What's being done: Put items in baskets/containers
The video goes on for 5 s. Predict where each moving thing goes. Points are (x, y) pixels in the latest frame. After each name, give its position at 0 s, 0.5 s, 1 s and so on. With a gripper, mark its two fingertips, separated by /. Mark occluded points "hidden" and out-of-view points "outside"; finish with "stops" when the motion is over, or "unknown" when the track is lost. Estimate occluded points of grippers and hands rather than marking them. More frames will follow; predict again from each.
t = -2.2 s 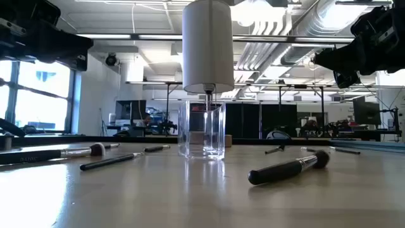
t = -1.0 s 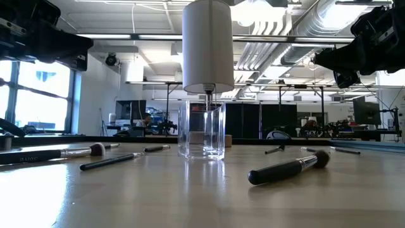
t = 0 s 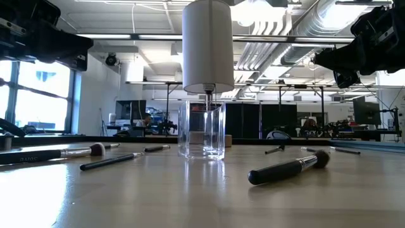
slim black makeup brush: (100, 147) (100, 147) (100, 147) (100, 147) (100, 147) (101, 147) (101, 147) (128, 117) (155, 87) (177, 76) (196, 79)
robot's left gripper: (90, 45)/(90, 45) (93, 46)/(93, 46) (116, 42)/(116, 42) (131, 63)/(131, 63) (109, 106)/(117, 106) (117, 137)/(127, 136) (114, 148)/(124, 149) (117, 148)/(117, 148) (149, 94)/(149, 94) (203, 30)/(203, 30) (202, 49)/(202, 49)

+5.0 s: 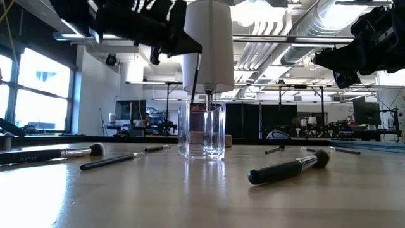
slim black makeup brush: (196, 79) (196, 97) (200, 114) (204, 118) stops
robot's left gripper: (202, 49)/(202, 49) (204, 67)/(204, 67) (205, 68)/(208, 66) (206, 44)/(211, 40) (174, 26)/(180, 19) (89, 51)/(89, 50) (82, 123)/(82, 123) (97, 86)/(97, 86) (95, 68)/(95, 68) stops
robot's right gripper: (316, 59)/(316, 60) (316, 59)/(316, 60) (316, 59)/(316, 60) (316, 59)/(316, 60) (316, 59)/(316, 60) (316, 54)/(315, 55) (289, 34)/(289, 34) (321, 68)/(321, 68) outside (399, 170)/outside (392, 173)/(400, 173)

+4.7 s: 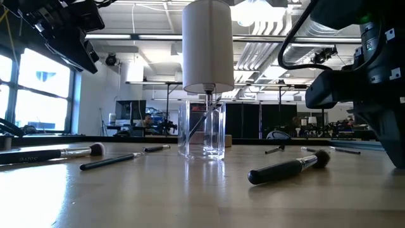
thin angled makeup brush: hidden hidden hidden (398, 159) (384, 146) (299, 101) (205, 61) (204, 88) (197, 119) (196, 125) (196, 125)
robot's left gripper: (95, 69)/(95, 69) (95, 69)/(95, 69) (95, 69)/(95, 69) (95, 69)/(95, 69) (95, 69)/(95, 69) (96, 69)/(96, 69) (101, 65)/(101, 65) (100, 65)/(100, 65) (110, 59)/(109, 56) (125, 62)/(129, 53) (104, 104)/(115, 100)
robot's right gripper: (395, 173)/outside (391, 173)/(401, 173) (384, 171)/(399, 170) (381, 169)/(393, 168) (381, 166)/(381, 166) (259, 60)/(259, 60) (195, 28)/(195, 28) (200, 63)/(200, 63) (208, 51)/(215, 56) (313, 90)/(318, 92) (346, 119)/(349, 121)

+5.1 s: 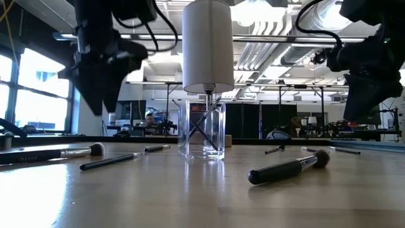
large fluffy makeup brush: (51, 155) (51, 155) (54, 152) (81, 129) (182, 60) (223, 48) (215, 69) (209, 94) (209, 120) stops
robot's left gripper: (99, 117)/(111, 114) (89, 152)/(103, 152) (100, 161)/(101, 161) (131, 108)/(132, 108) (220, 1)/(220, 1) (232, 17)/(232, 17) (222, 37)/(222, 36) (214, 54)/(218, 51) (208, 30)/(213, 25) (148, 49)/(148, 49) (93, 97)/(93, 97)
robot's right gripper: (347, 118)/(349, 120) (346, 114)/(347, 116) (343, 113)/(345, 115) (342, 112)/(343, 114) (336, 109)/(337, 111) (338, 108)/(339, 111) (339, 108)/(341, 111) (336, 107)/(338, 110) (336, 107)/(337, 109) (324, 99)/(325, 102) (283, 65)/(283, 65)

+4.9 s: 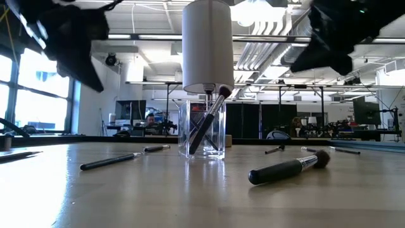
long thin makeup brush: (344, 151) (344, 151) (344, 151) (345, 151) (342, 145) (314, 117) (255, 71) (207, 68) (203, 94) (203, 103) (203, 111)
robot's left gripper: (103, 89)/(103, 89) (87, 85)/(87, 85) (88, 77)/(88, 77) (88, 77)/(88, 77) (87, 77)/(87, 77) (93, 71)/(93, 71) (97, 68)/(97, 68) (97, 69)/(97, 69) (98, 67)/(98, 66) (115, 53)/(117, 44) (136, 47)/(143, 41)
robot's right gripper: (290, 69)/(290, 70) (302, 89)/(303, 89) (321, 127)/(328, 126) (327, 148)/(333, 147) (326, 152)/(326, 152) (309, 117)/(309, 117) (245, 34)/(245, 34) (204, 38)/(204, 39) (201, 56)/(202, 57) (231, 40)/(235, 45) (279, 73)/(281, 75)

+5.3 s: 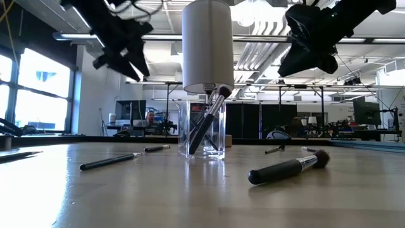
small black makeup brush: (157, 148) (157, 148) (157, 148) (157, 148) (157, 148) (157, 148) (157, 148) (157, 148) (149, 141) (133, 100) (159, 45)
robot's left gripper: (141, 81)/(149, 76) (147, 125)/(157, 122) (159, 130)/(169, 126) (147, 132)/(156, 133) (159, 131)/(168, 127) (161, 139)/(170, 136) (161, 146)/(171, 143) (162, 152)/(171, 151) (154, 156)/(154, 156) (150, 96)/(150, 96) (187, 32)/(187, 32)

